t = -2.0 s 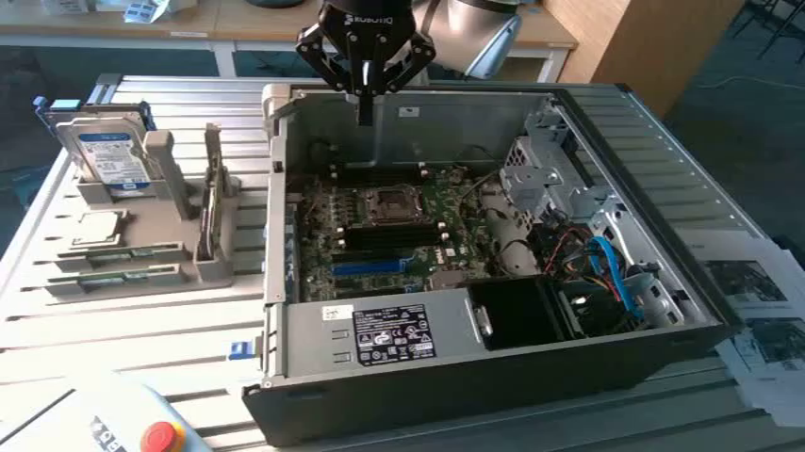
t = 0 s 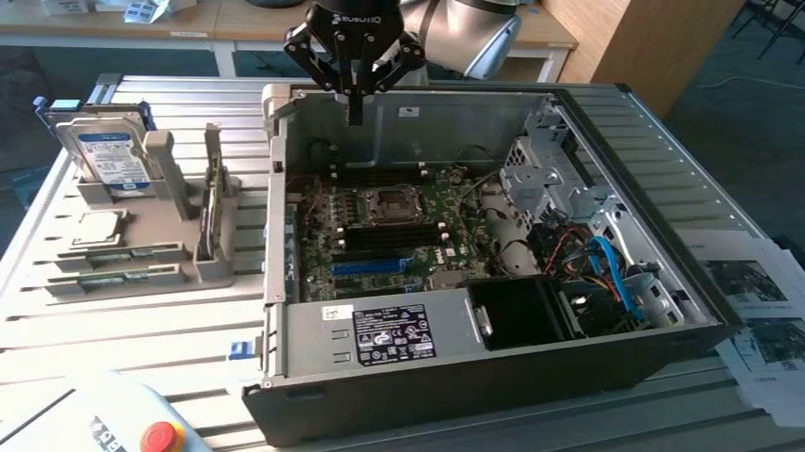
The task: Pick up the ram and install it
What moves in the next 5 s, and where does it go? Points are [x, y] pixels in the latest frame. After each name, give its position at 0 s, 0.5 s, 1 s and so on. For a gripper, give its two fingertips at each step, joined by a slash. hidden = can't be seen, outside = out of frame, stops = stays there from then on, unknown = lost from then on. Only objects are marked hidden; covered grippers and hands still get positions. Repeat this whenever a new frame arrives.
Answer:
gripper: [354, 139]/[354, 139] [341, 138]/[341, 138] [326, 137]/[326, 137] [312, 137]/[311, 137] [299, 136]/[299, 136] [284, 135]/[284, 135] [269, 134]/[269, 134] [254, 133]/[254, 133] [238, 132]/[238, 132] [222, 131]/[222, 131] [205, 130]/[205, 130]

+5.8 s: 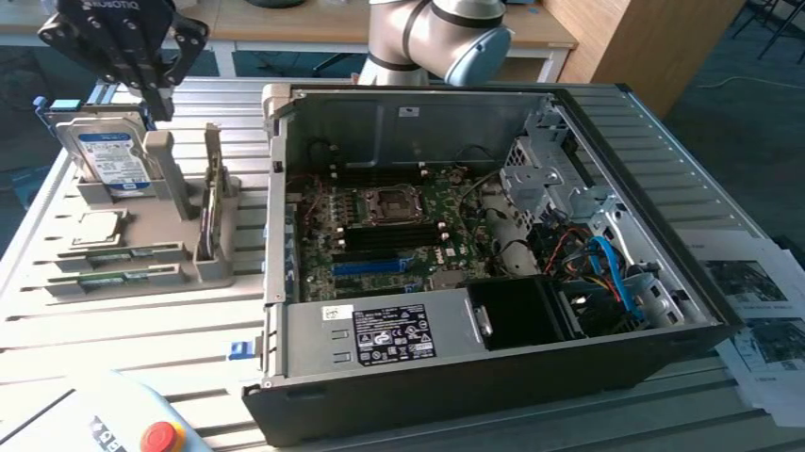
gripper: [179, 129]/[179, 129] [164, 128]/[163, 128] [148, 128]/[148, 128] [133, 127]/[133, 127] [118, 126]/[118, 126] [109, 126]/[109, 126] stops

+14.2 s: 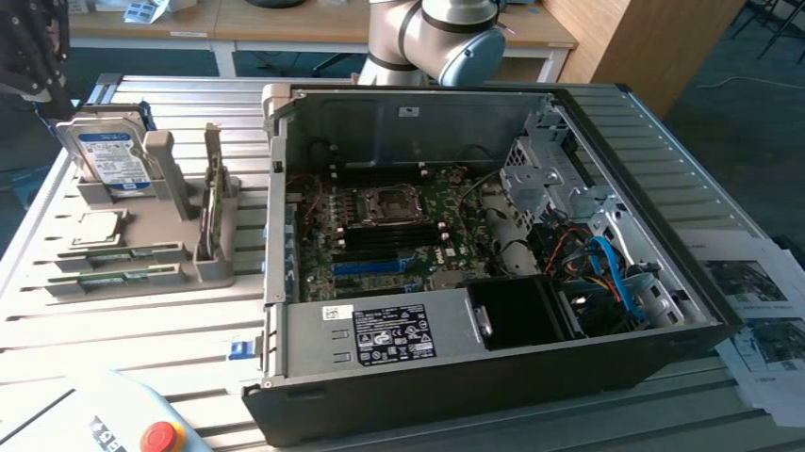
gripper: [94, 127]/[93, 127] [93, 127]/[93, 127] [93, 127]/[93, 127] [93, 127]/[93, 127] [93, 127]/[93, 127] [93, 127]/[93, 127] [96, 133]/[96, 133] [99, 140]/[99, 140] [103, 147]/[103, 147] [106, 154]/[106, 154] [109, 160]/[109, 161]

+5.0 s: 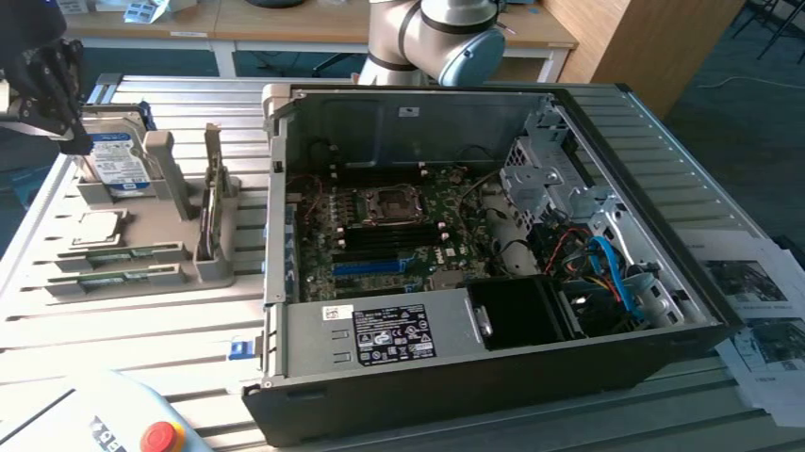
gripper: [109, 160]/[109, 161] [112, 166]/[112, 166] [112, 166]/[112, 166] [111, 167]/[111, 167] [109, 169]/[109, 169] [106, 173]/[106, 173] [105, 173]/[105, 173] [107, 172]/[104, 175] [110, 168]/[101, 179] [112, 173]/[103, 184] [115, 179]/[106, 191]

